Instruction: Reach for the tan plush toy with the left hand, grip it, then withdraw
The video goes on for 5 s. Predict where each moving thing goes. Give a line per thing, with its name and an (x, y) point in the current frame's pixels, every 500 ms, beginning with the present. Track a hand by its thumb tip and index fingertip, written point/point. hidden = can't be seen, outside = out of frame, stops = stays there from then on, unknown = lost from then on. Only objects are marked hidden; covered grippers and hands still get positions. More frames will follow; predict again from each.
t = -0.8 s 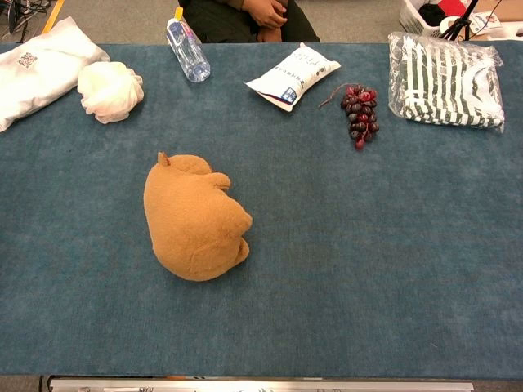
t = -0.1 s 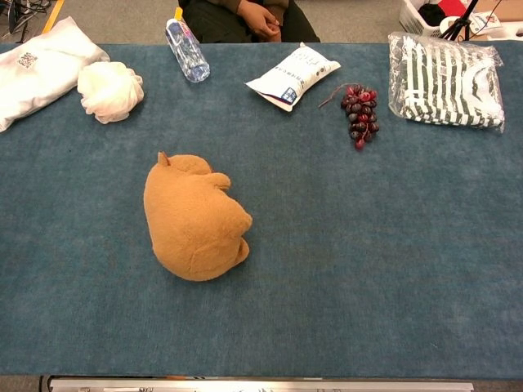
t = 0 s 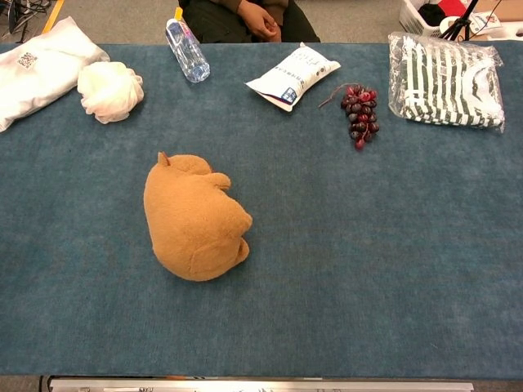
left robot hand: outside (38, 216)/(73, 159) (122, 238)/(172, 158) (164, 270)/(212, 195) (199, 290)/(243, 219) (199, 275)/(241, 201) (194, 285)/(236, 213) (188, 262)/(227, 186) (187, 279)/(226, 207) (134, 237)/(163, 161) outside
human hand on the left: (275, 24)/(276, 32) (277, 24)/(279, 33) outside outside outside outside outside outside outside (284, 19)/(286, 32) (274, 9)/(272, 17)

